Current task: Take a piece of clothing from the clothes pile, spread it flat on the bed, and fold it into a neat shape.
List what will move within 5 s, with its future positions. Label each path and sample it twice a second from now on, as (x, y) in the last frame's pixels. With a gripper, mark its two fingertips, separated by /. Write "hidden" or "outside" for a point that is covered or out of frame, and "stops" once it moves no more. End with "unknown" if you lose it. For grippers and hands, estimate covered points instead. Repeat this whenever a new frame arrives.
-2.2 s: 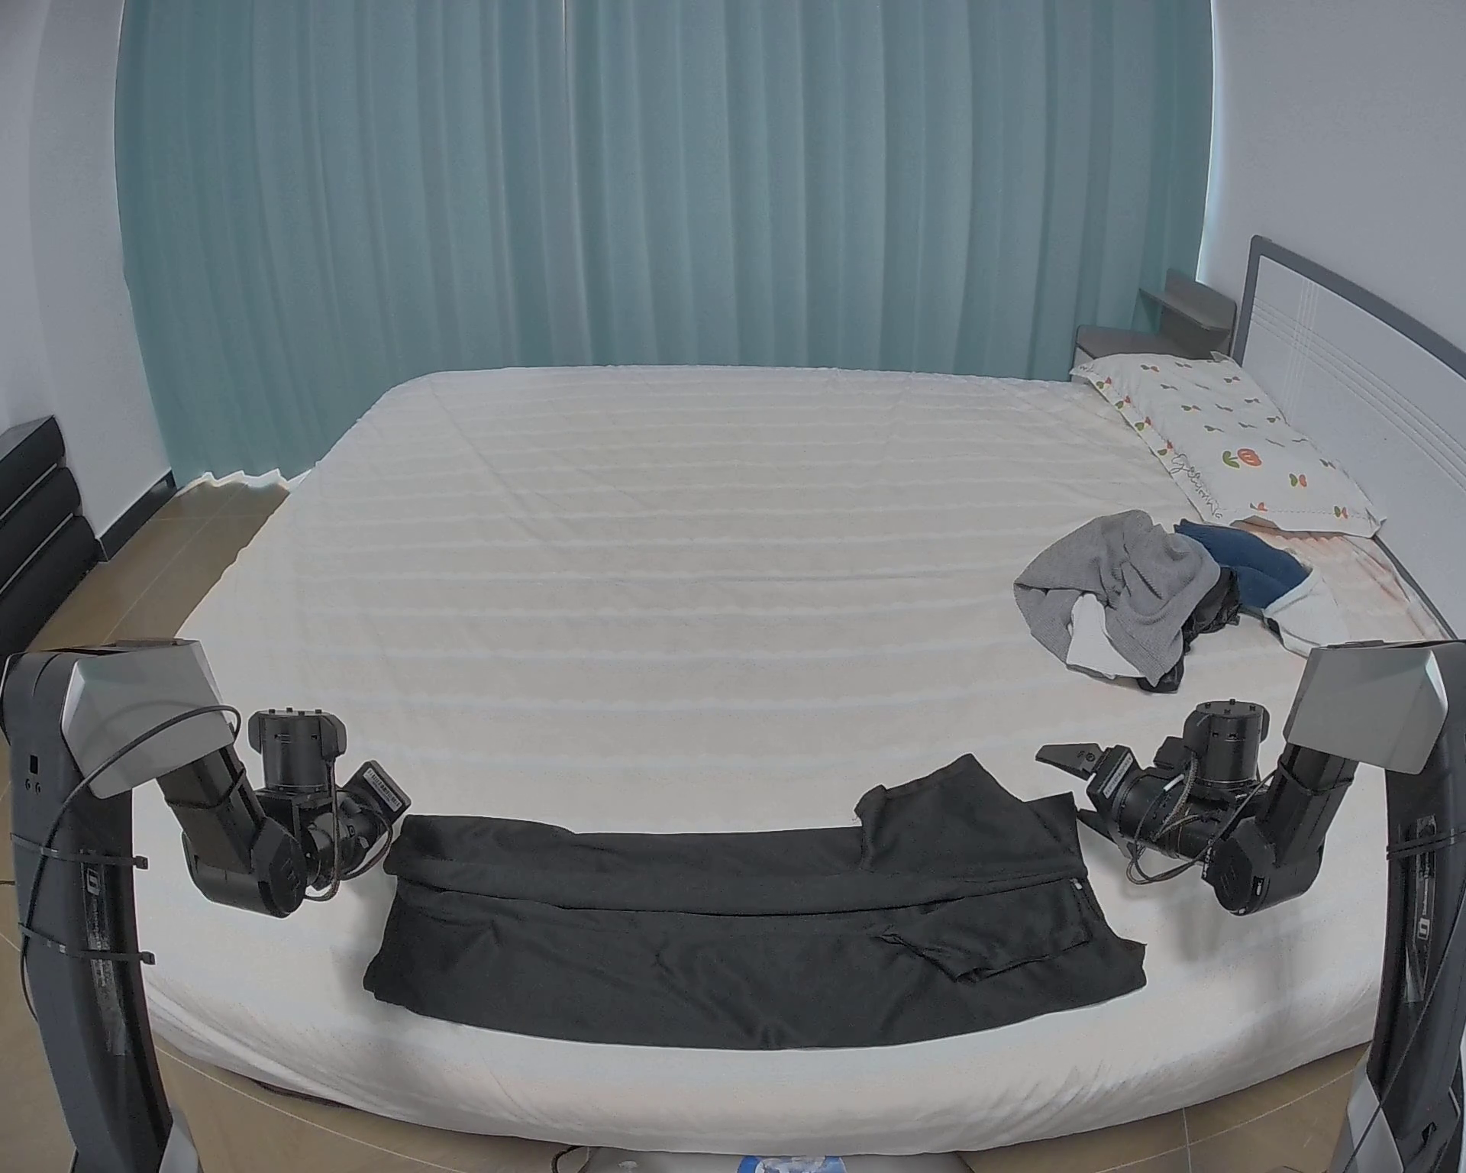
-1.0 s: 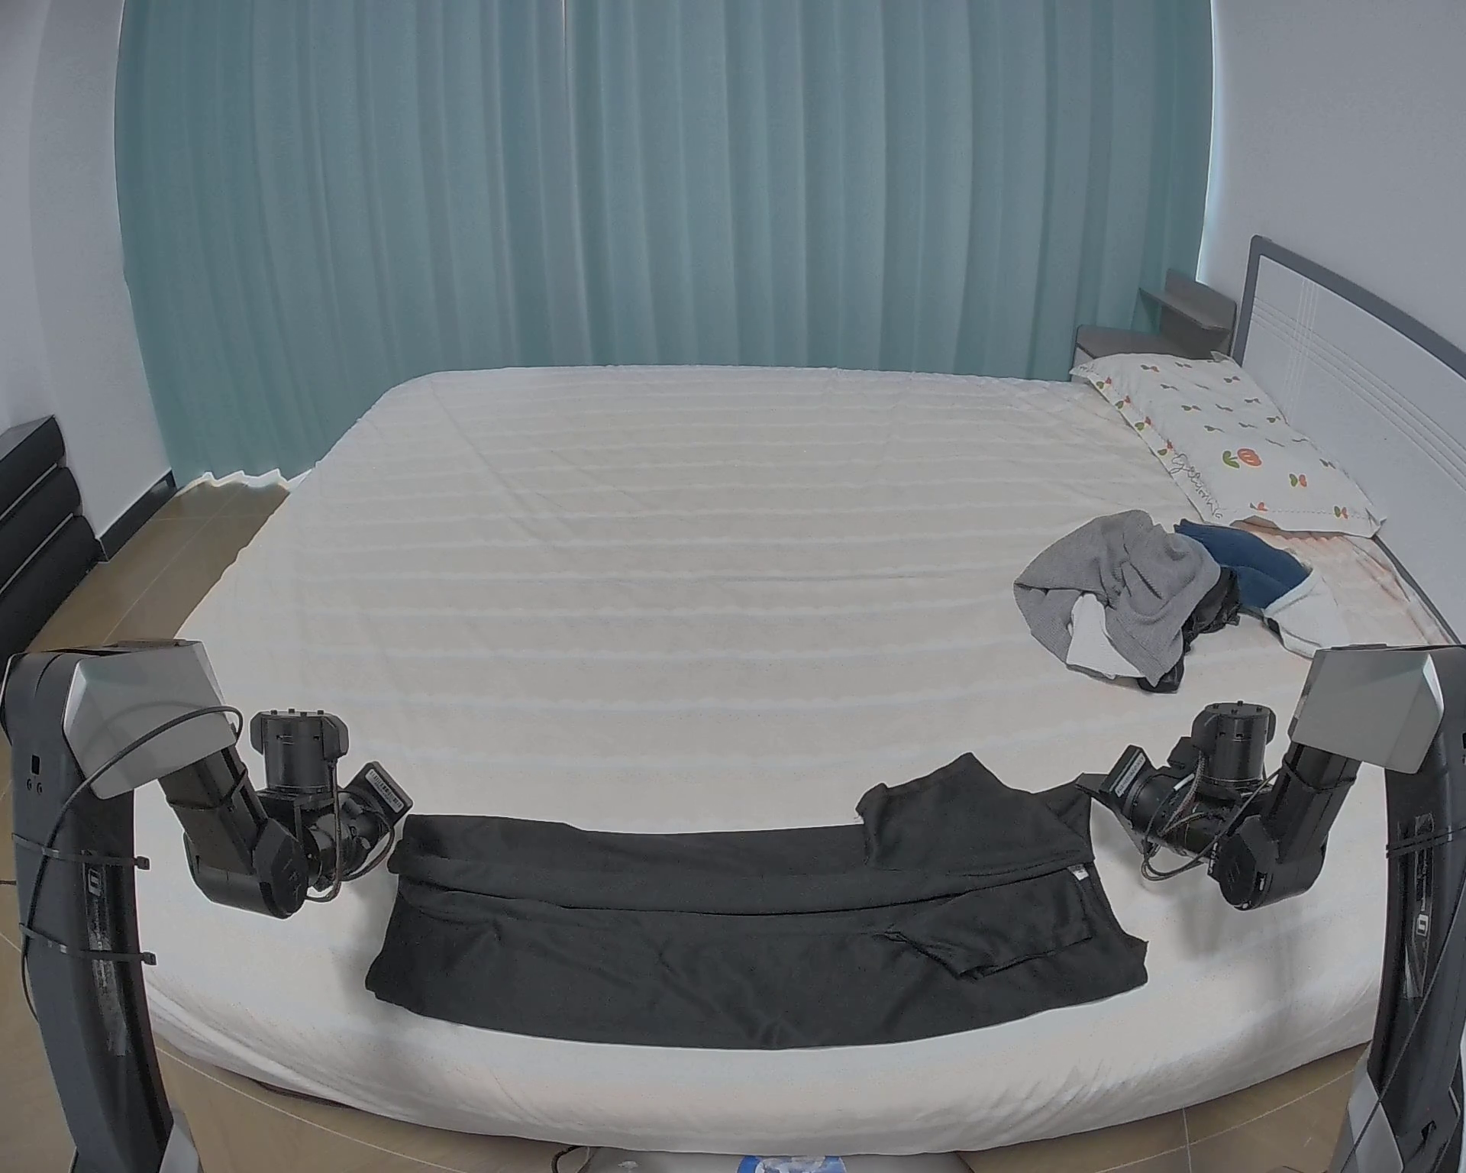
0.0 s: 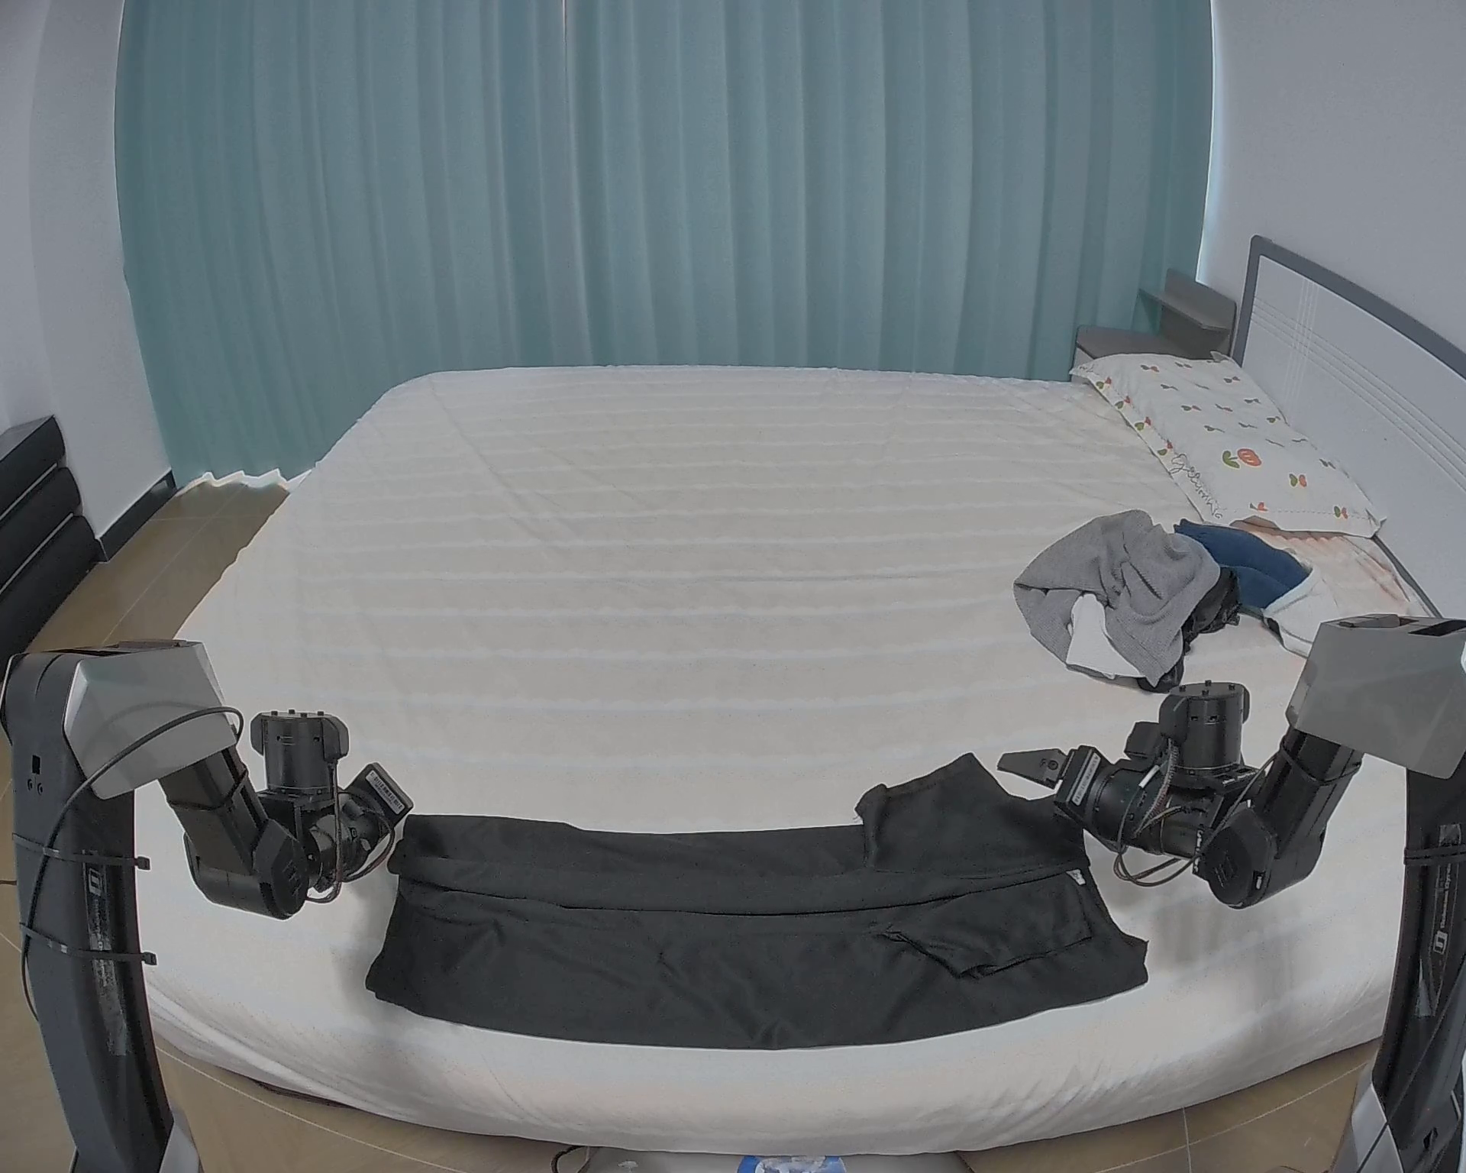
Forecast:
robot's left gripper: (388, 810)/(391, 806) (389, 810)/(393, 807) (389, 810)/(393, 807) (390, 810)/(393, 807) (389, 811)/(393, 807) (388, 813)/(391, 810) (397, 856)/(401, 853) (385, 852)/(399, 842) (366, 880)/(439, 830) (414, 849)/(418, 846) (405, 830)/(408, 827)
robot's right gripper: (1002, 748)/(1057, 793) (978, 756)/(1037, 795) (1017, 802)/(1021, 804) (1045, 818)/(1048, 820) (1057, 846)/(1060, 848) (1067, 848)/(1070, 849) (1042, 826)/(1099, 852) (1055, 808)/(1112, 859) (1047, 811)/(1105, 870) (1043, 808)/(1102, 869) (1012, 814)/(1080, 877)

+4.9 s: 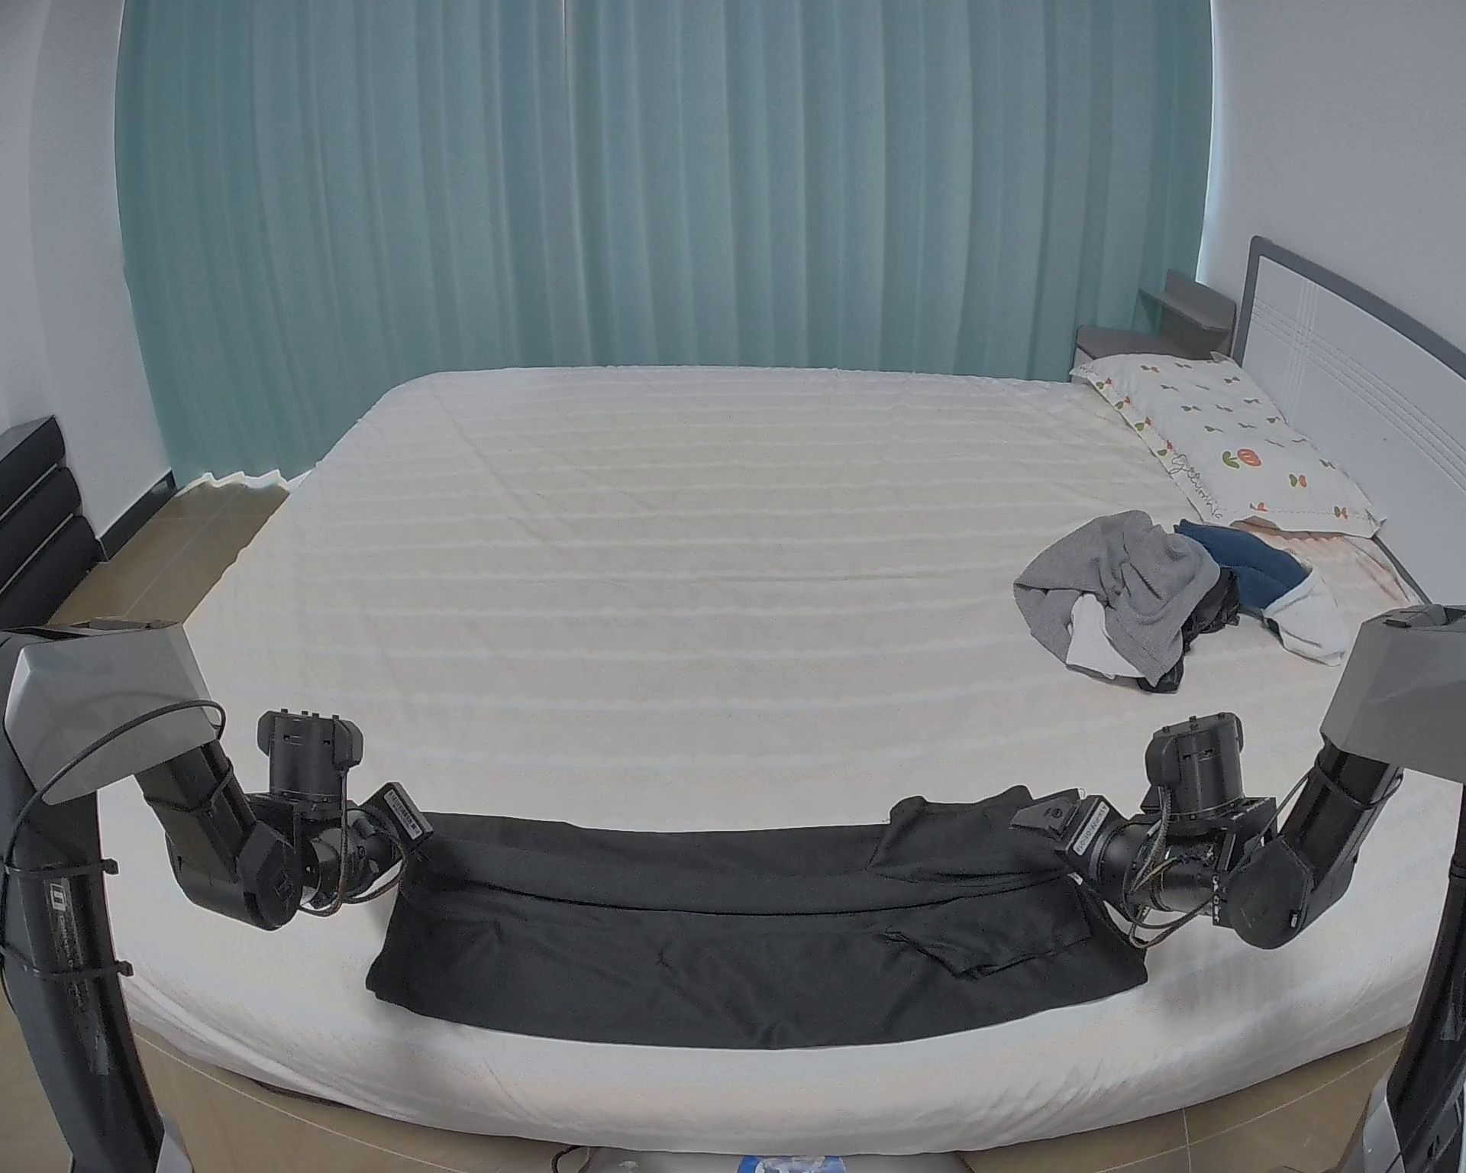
robot's left gripper: (406, 833)/(410, 830) (404, 826)/(408, 823) (404, 825)/(408, 822) (404, 826)/(408, 822) (402, 793)/(406, 789) (381, 785)/(384, 782) (383, 869)/(387, 867) (380, 896)/(385, 895) (376, 904)/(389, 902) (331, 890)/(420, 871) (324, 868)/(412, 846)
robot's right gripper: (1019, 813)/(1084, 875) (997, 803)/(1066, 868) (982, 810)/(1051, 873) (1023, 844)/(1033, 853) (1043, 765)/(1046, 769) (1054, 765)/(1057, 768) (1056, 847)/(1060, 850) (1058, 860)/(1061, 863) (1049, 858)/(1067, 871) (1032, 822)/(1091, 891) (1036, 782)/(1088, 857)

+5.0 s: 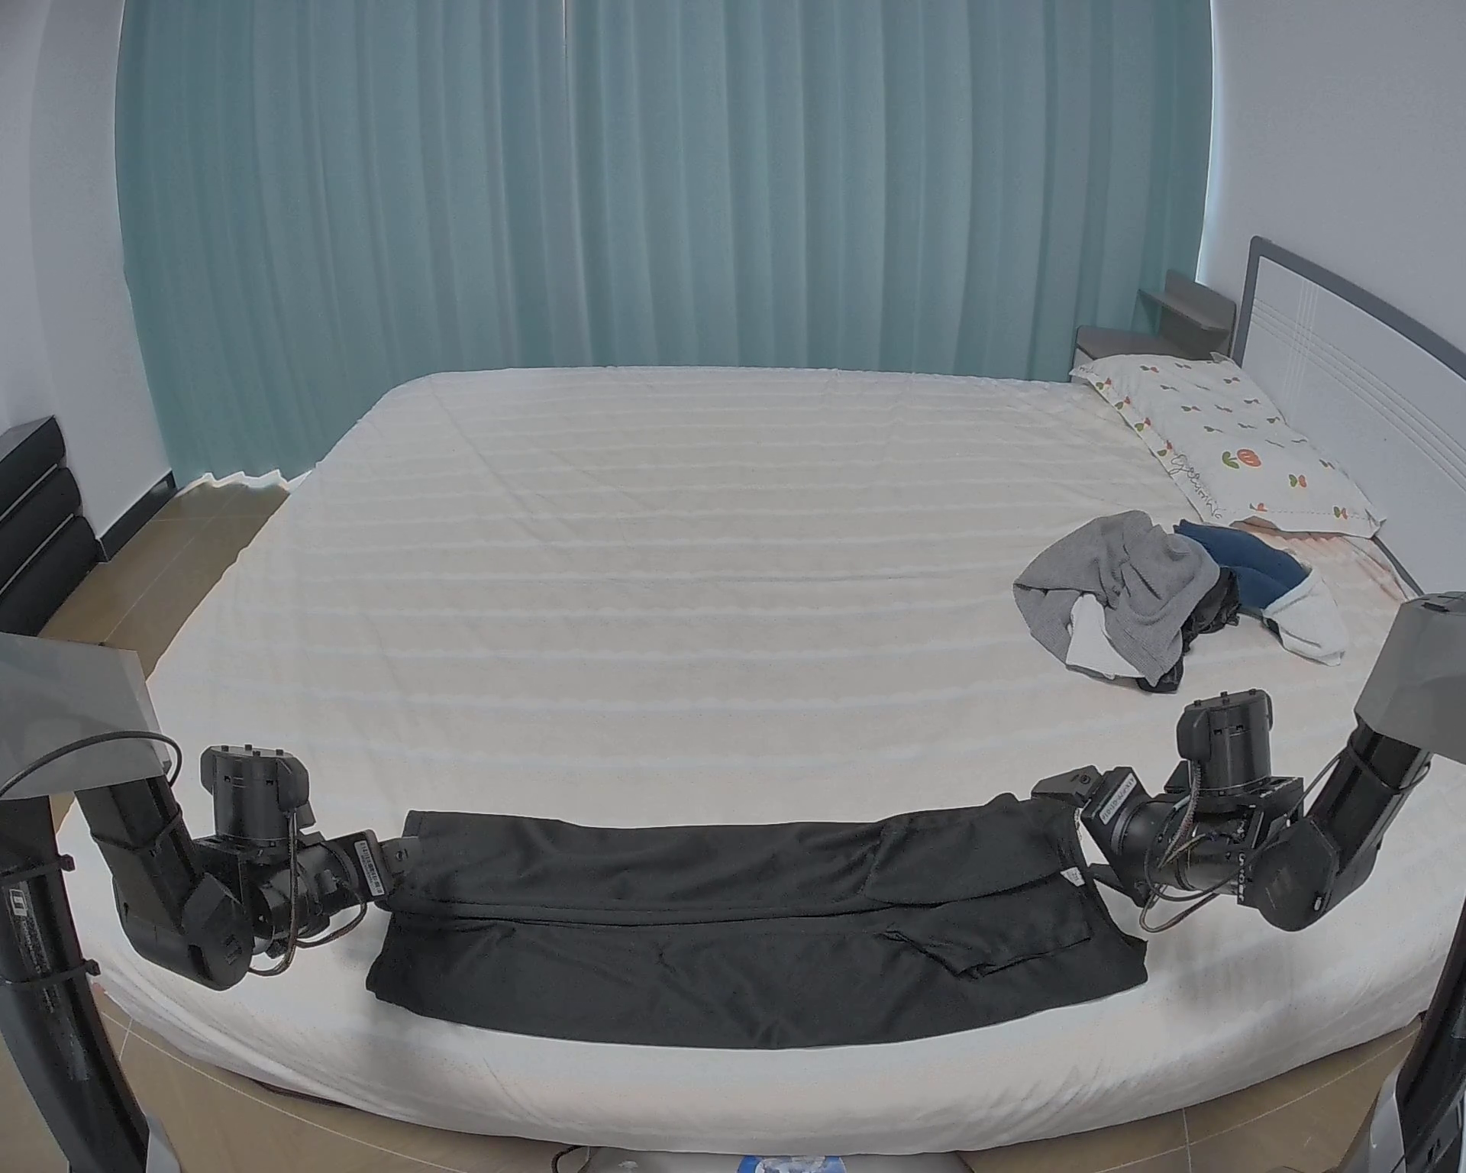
robot's left gripper: (324, 868)/(412, 846) (324, 869)/(412, 847) (332, 865)/(416, 833) (365, 827)/(437, 778) (413, 830)/(451, 803) (401, 821)/(405, 818) (390, 829)/(416, 806) (368, 827)/(425, 765) (375, 843)/(432, 782) stops
robot's right gripper: (1036, 782)/(1088, 857) (1050, 834)/(1057, 841) (1066, 858)/(1070, 861) (1041, 822)/(1106, 880) (1070, 808)/(1125, 875) (1071, 817)/(1125, 884) (1063, 826)/(1119, 892) (1006, 877)/(1066, 944) (977, 898)/(1038, 966) stops

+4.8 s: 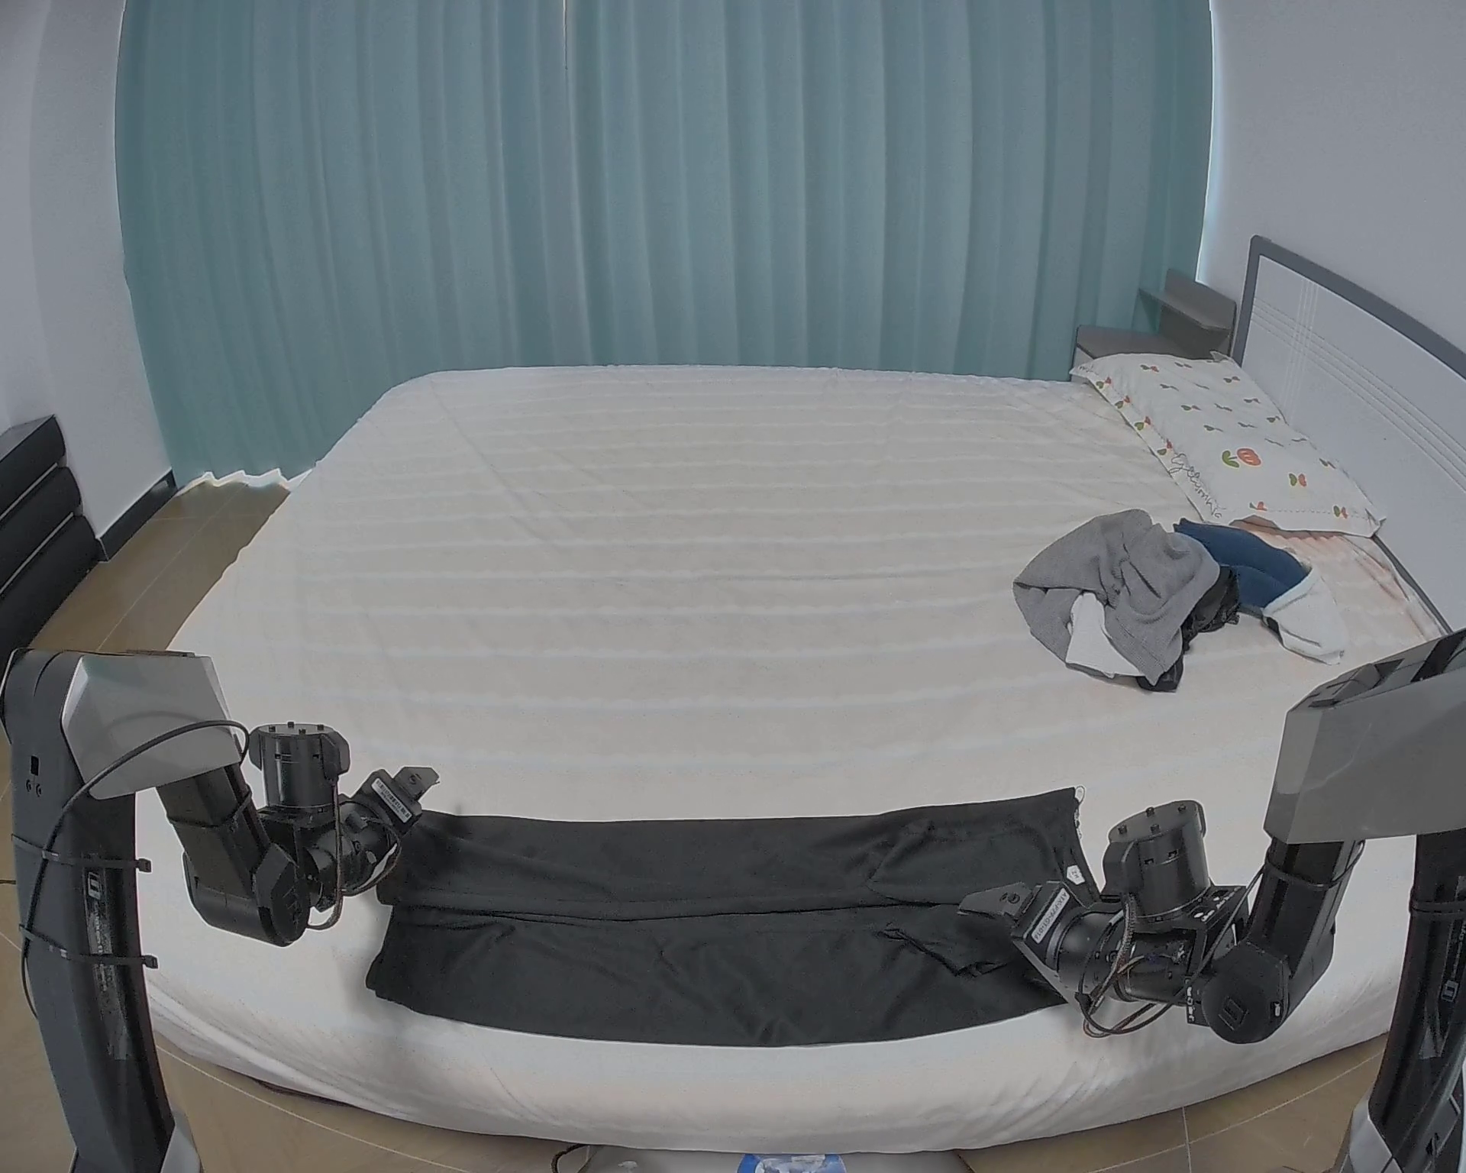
black shirt: (758, 921) (758, 889) (758, 889) (758, 889) (758, 889) (758, 889) (758, 889) (758, 889) (758, 889) (758, 889) (758, 912)
robot's right gripper: (968, 895)/(1029, 962) (965, 870)/(1024, 939) (964, 848)/(1021, 920) (957, 851)/(1016, 920) (986, 904)/(990, 908) (994, 931)/(998, 934) (961, 905)/(1022, 960) (986, 803)/(1038, 873) (971, 852)/(1028, 908) (1015, 816)/(1063, 882) (1044, 778)/(1082, 853)

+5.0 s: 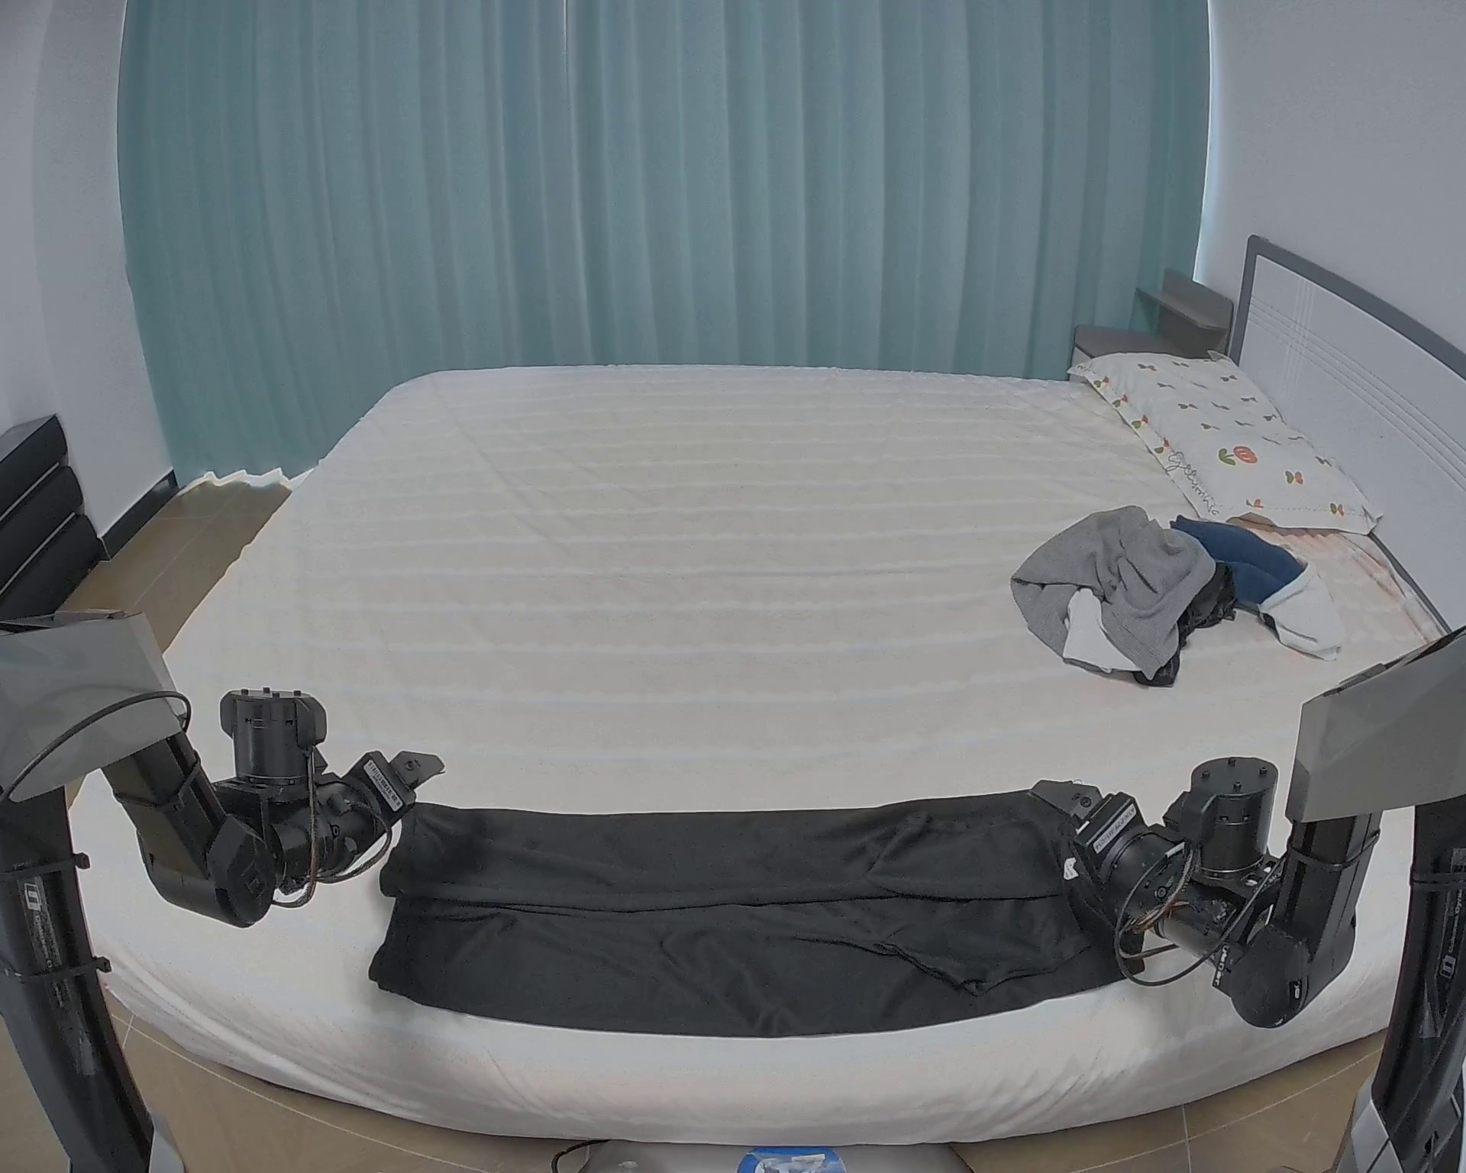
black shirt: (758, 912) (758, 932) (758, 932) (758, 932) (761, 932) (761, 923) (761, 898) (747, 901) (728, 904) (689, 911) (650, 918)
robot's left gripper: (371, 830)/(437, 772) (392, 887)/(473, 857) (390, 906)/(474, 884) (412, 905)/(484, 889) (440, 886)/(447, 884) (437, 883)/(444, 881) (439, 853)/(446, 850) (474, 823)/(482, 819) (559, 817)/(568, 814) (686, 800)/(696, 797) (709, 826)/(772, 805)
robot's right gripper: (1044, 778)/(1082, 853) (1045, 784)/(1083, 859) (1043, 791)/(1080, 865) (1041, 792)/(1079, 866) (1057, 782)/(1093, 857) (1125, 741)/(1149, 821) (1135, 745)/(1157, 823) (1135, 763)/(1155, 840) (1129, 771)/(1150, 847) stops

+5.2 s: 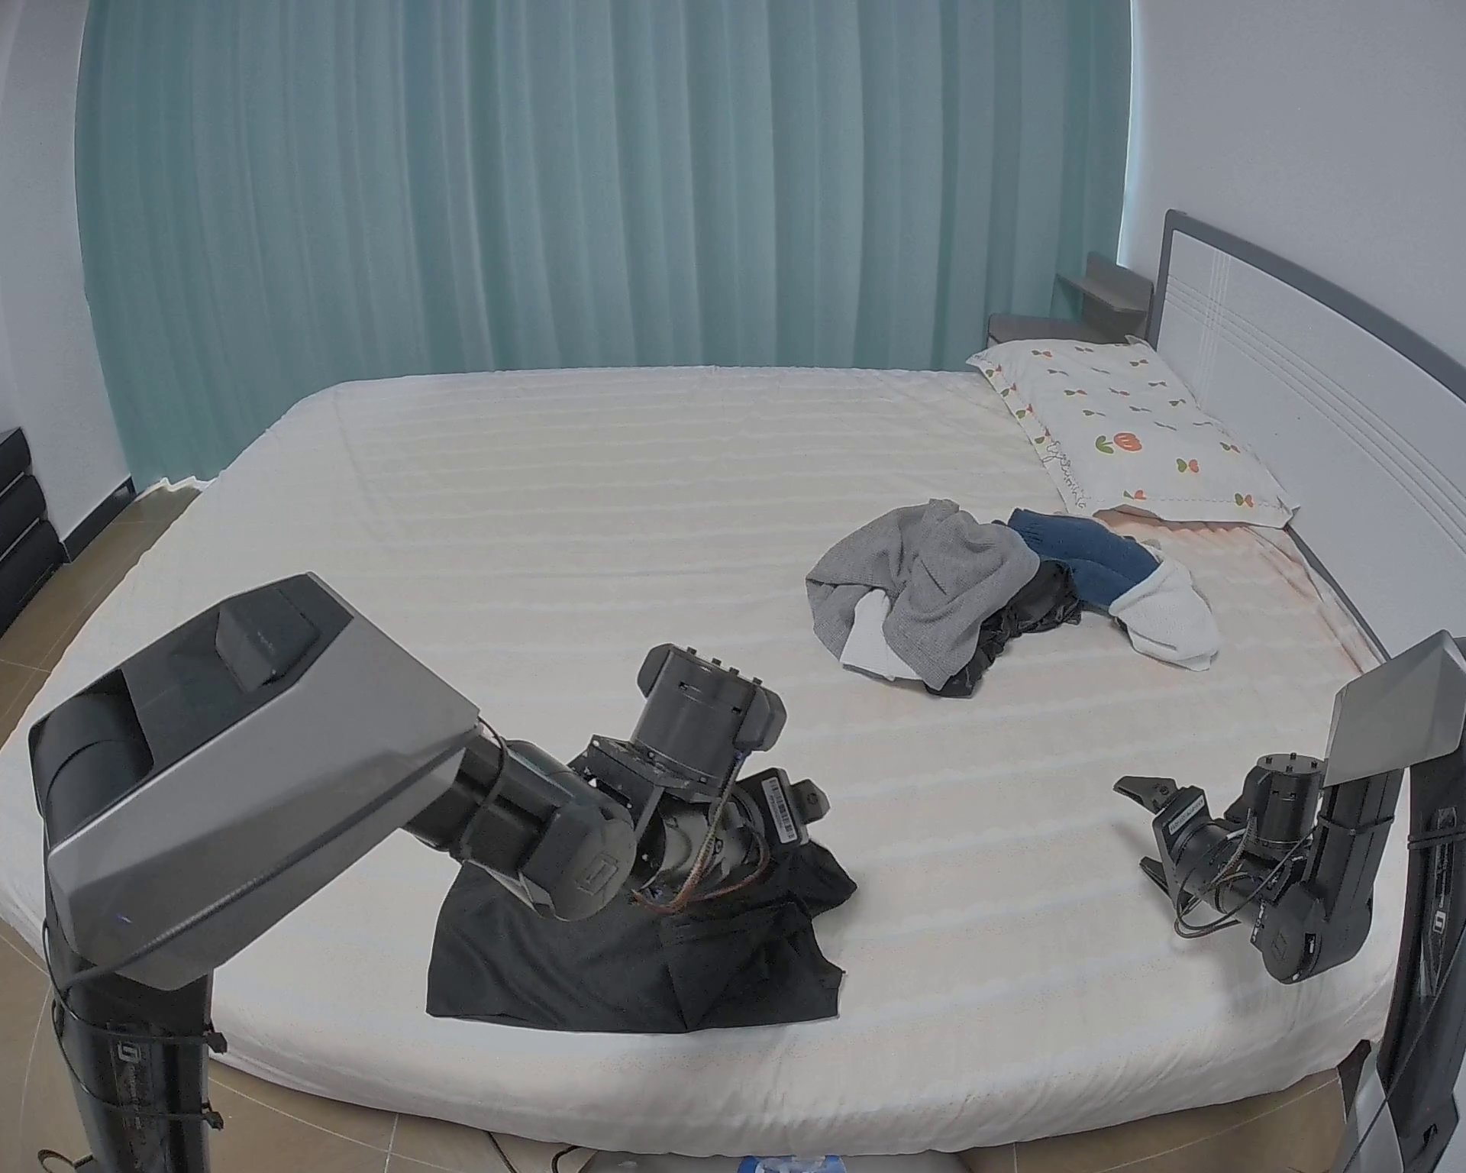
black shirt: (634, 921) (634, 921) (651, 922) (714, 924) (810, 925) (832, 932) stops
robot's left gripper: (703, 847)/(815, 806) (622, 878)/(728, 827) (549, 907)/(621, 827) (502, 906)/(565, 822) (502, 915)/(565, 832) (504, 920)/(568, 838) stops
robot's right gripper: (1124, 777)/(1147, 852) (1123, 779)/(1147, 854) (1122, 782)/(1146, 856) (1101, 789)/(1134, 859) (1056, 805)/(1100, 870) (954, 883)/(1038, 909) (888, 920)/(992, 923) (893, 926)/(998, 921) (996, 946)/(1097, 939) (1057, 929)/(1149, 929) (1004, 824)/(1092, 836)

